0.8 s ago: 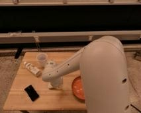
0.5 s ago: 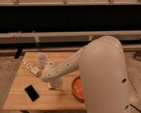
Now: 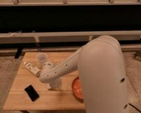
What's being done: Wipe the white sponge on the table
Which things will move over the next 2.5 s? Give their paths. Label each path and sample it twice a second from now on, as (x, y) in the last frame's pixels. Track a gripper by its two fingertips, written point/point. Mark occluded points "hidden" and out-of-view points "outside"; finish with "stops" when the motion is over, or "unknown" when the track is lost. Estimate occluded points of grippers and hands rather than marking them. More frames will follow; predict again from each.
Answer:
white sponge: (54, 87) (55, 87) (60, 85) (62, 82) (59, 80) (58, 78)
robot's right gripper: (58, 87)/(59, 86) (58, 87)/(59, 86) (66, 85)/(67, 85) (67, 84)/(67, 83) (65, 81)/(66, 80) (62, 79)/(62, 78)

